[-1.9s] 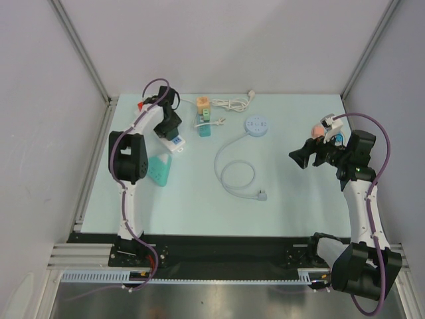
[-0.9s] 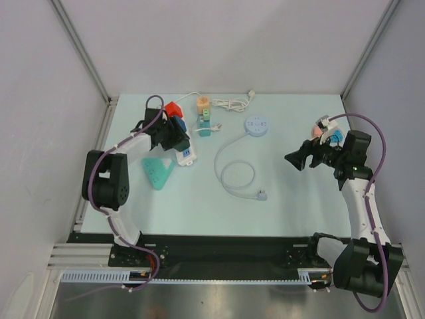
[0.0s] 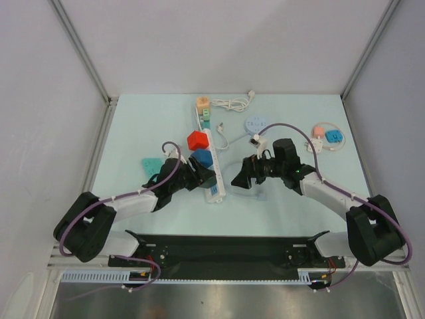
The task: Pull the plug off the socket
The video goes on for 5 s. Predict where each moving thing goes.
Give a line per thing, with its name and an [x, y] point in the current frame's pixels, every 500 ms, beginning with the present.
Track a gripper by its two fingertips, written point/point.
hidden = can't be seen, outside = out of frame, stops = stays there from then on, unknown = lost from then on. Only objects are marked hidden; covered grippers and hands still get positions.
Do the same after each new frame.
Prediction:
white power strip: [211, 165] [216, 165] [224, 162] [224, 157] [236, 153] [243, 153] [242, 156] [240, 159] stops
dark green cube plug: [207, 178] [215, 178] [223, 176] [226, 172] [231, 167] [202, 163] [158, 162] [154, 147] [153, 146] [151, 146] [147, 148]
blue cube plug: [202, 159] [208, 159] [214, 158] [215, 154] [227, 149] [234, 149] [232, 151] [230, 156] stops
red cube plug: [198, 141] [201, 142] [205, 140] [203, 138] [215, 138] [219, 141] [216, 145] [212, 152] stops
robot's left gripper: [206, 178]/[215, 172] [214, 179]/[223, 172] [224, 175]/[231, 167] [224, 174]/[231, 165] [232, 167]/[240, 159] [199, 163]/[208, 158] [154, 167]/[164, 159] [151, 150]/[159, 142] [150, 147]/[157, 138] [144, 151]/[156, 139] [140, 136]/[157, 128]
robot's right gripper: [232, 182]/[243, 175] [225, 189]/[237, 182] [227, 189]/[236, 185] [233, 183]/[238, 181] [251, 169]/[256, 168] [258, 165]/[264, 164] stops

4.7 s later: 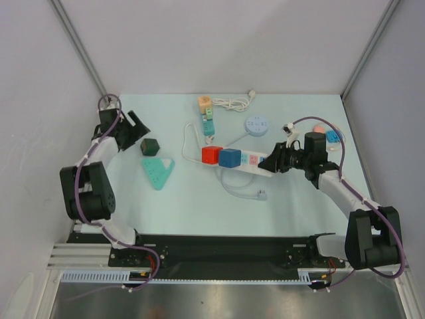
white power strip: [240, 160] [241, 160] [242, 160] [243, 160] [244, 159] [244, 159] [244, 159] [244, 158] [246, 155] stops
dark green cube plug: [150, 147] [145, 149] [141, 151] stops
blue cube plug: [230, 158] [230, 159] [230, 159] [231, 158] [232, 158] [232, 158] [232, 158] [229, 155] [220, 149] [159, 132] [152, 127]
red cube plug: [212, 155] [213, 155] [214, 156] [214, 156] [215, 156] hidden hidden hidden hidden [220, 150] [221, 151]
robot's left gripper: [135, 142]/[149, 131] [168, 146]/[185, 143] [208, 160]/[225, 164] [221, 153]/[240, 157] [220, 152]/[240, 157] [221, 156]/[240, 160] [227, 158]/[241, 161] [224, 161]/[237, 162] [213, 150]/[225, 153] [154, 138]/[164, 131] [149, 134]/[156, 125]
robot's right gripper: [259, 164]/[263, 163] [260, 164]/[264, 162] [260, 164]/[264, 162] [260, 164]/[265, 162] [261, 164]/[265, 162] [261, 164]/[265, 162] [262, 163]/[266, 161] [262, 163]/[266, 162] [265, 160]/[269, 159] stops

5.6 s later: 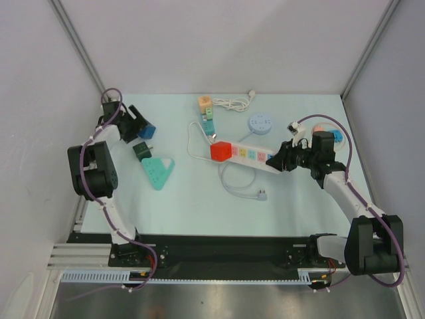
white power strip: [249, 157] [251, 157] [252, 157] [252, 157] [250, 157] [246, 160] [254, 183] [258, 180] [260, 174] [264, 170] [268, 167]
red cube plug: [221, 151] [222, 152] [223, 152] [223, 152] [221, 152] [216, 152] [230, 162] [235, 159] [232, 157] [196, 149] [165, 140]
robot's left gripper: [137, 136]/[150, 125] [146, 139]/[160, 130] [192, 148]/[208, 146] [212, 148]/[231, 151] [218, 155]/[231, 157] [208, 153]/[221, 157] [222, 159]/[233, 168] [229, 154]/[240, 165] [225, 153]/[237, 164] [198, 151]/[213, 157] [158, 147]/[170, 141]
robot's right gripper: [267, 161]/[272, 159] [269, 161]/[273, 158] [269, 161]/[274, 159] [270, 161]/[274, 159] [271, 161]/[275, 159] [264, 166]/[268, 163] [252, 181]/[261, 172] [249, 181]/[251, 179] [250, 177]/[253, 175] [261, 168]/[266, 167] [262, 168]/[266, 167]

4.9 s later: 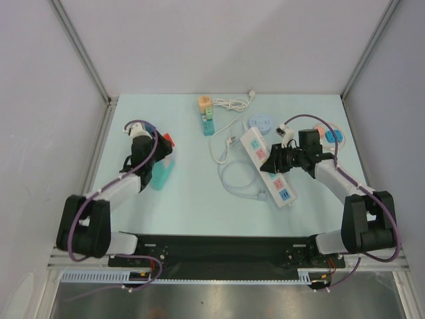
white power strip: [268, 167] [272, 163] [282, 158] [288, 157] [283, 154] [279, 159] stops
red cube plug: [165, 142] [165, 141] [171, 148] [173, 150] [173, 150] [173, 150] [173, 150] [173, 150] [173, 150] [173, 150] hidden
teal rectangular power strip: [207, 119] [207, 119] [207, 119] [207, 119] [207, 119] [207, 119] [207, 119] [207, 119] [207, 119] [206, 121] [203, 140]
small light green plug: [209, 113] [209, 113] [209, 113] [209, 113] [209, 113] [209, 113] [209, 113] [209, 113] hidden hidden [201, 148]
pale orange cube plug: [205, 103] [205, 103] [205, 103] [205, 103] [205, 103] [205, 103] [205, 103] [205, 103] hidden hidden [201, 137]
robot's left gripper: [158, 148]/[170, 142] [158, 146]/[168, 139] [159, 142]/[174, 132] [158, 137]/[174, 129] [163, 149]/[178, 142] [183, 150]/[199, 146] [194, 136]/[213, 133] [198, 125]/[216, 123] [201, 126]/[217, 123] [205, 129]/[214, 127] [196, 146]/[206, 145]
robot's right gripper: [261, 168]/[266, 167] [264, 165]/[269, 163] [276, 159]/[281, 157] [282, 156]/[287, 158] [277, 154]/[282, 157] [268, 152]/[279, 157] [281, 142]/[298, 140] [276, 152]/[290, 145] [274, 151]/[288, 142] [274, 151]/[288, 142] [262, 158]/[272, 151]

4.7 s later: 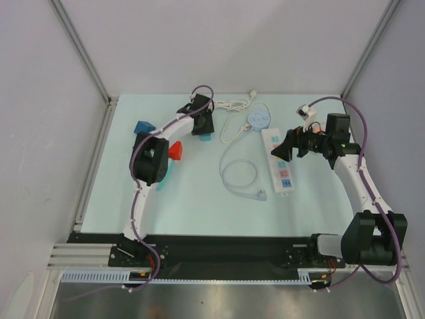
teal rectangular power strip: [205, 124] [201, 154] [212, 180] [215, 188] [217, 194] [217, 196] [217, 196] [222, 191] [221, 190] [222, 189] [219, 191]
small light green plug: hidden [201, 148] [208, 173] [212, 182] [215, 189] [213, 191] [213, 191] [218, 186] hidden hidden hidden
pale orange cube plug: hidden [201, 137] [210, 161] [215, 170] [217, 176] [218, 178] [218, 178] [225, 175] [227, 175] [229, 173] [225, 174]
robot's left gripper: [202, 134]/[211, 132] [194, 162]/[204, 162] [205, 189]/[213, 189] [209, 199]/[218, 201] [208, 201]/[217, 204] [205, 203]/[215, 206] [200, 202]/[213, 205] [201, 193]/[218, 199] [214, 180]/[229, 186] [222, 181]/[226, 183] [218, 184]/[222, 186]
robot's right gripper: [271, 152]/[284, 144] [256, 162]/[264, 159] [239, 174]/[246, 169] [226, 180]/[233, 164] [216, 183]/[223, 167] [209, 181]/[217, 168] [209, 180]/[216, 170] [217, 176]/[224, 167] [217, 175]/[224, 166] [219, 173]/[227, 165] [236, 156]/[248, 143]

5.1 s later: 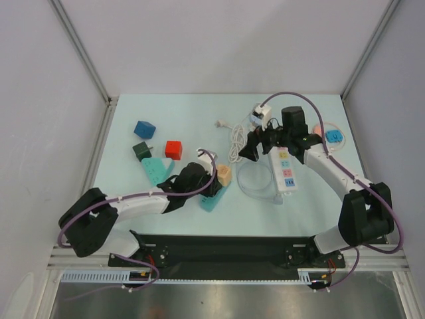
teal rectangular power strip: [218, 191] [219, 192] [219, 192] [219, 192] [219, 192] [219, 192] [219, 192] [219, 192] [219, 191] [221, 181] [230, 171]
small light green plug: hidden [214, 169] hidden [160, 143] stops
pale orange cube plug: [223, 175] [224, 175] [224, 175] [224, 175] [224, 175] [224, 175] [224, 175] [224, 175] hidden [220, 164] [223, 154]
robot's left gripper: [216, 183]/[221, 185] [212, 163]/[216, 164] [170, 147]/[175, 145] [159, 135]/[163, 133] [154, 145]/[169, 138] [175, 137]/[196, 137] [210, 169]/[230, 177] [213, 170]/[233, 177] [219, 172]/[232, 177] [212, 162]/[224, 162] [215, 154]/[225, 150]
robot's right gripper: [239, 154]/[250, 141] [237, 161]/[246, 151] [239, 158]/[248, 149] [240, 158]/[249, 149] [240, 161]/[250, 151] [246, 161]/[255, 148] [261, 155]/[272, 140] [262, 155]/[273, 141] [260, 157]/[271, 143] [245, 167]/[254, 157] [232, 168]/[243, 164]

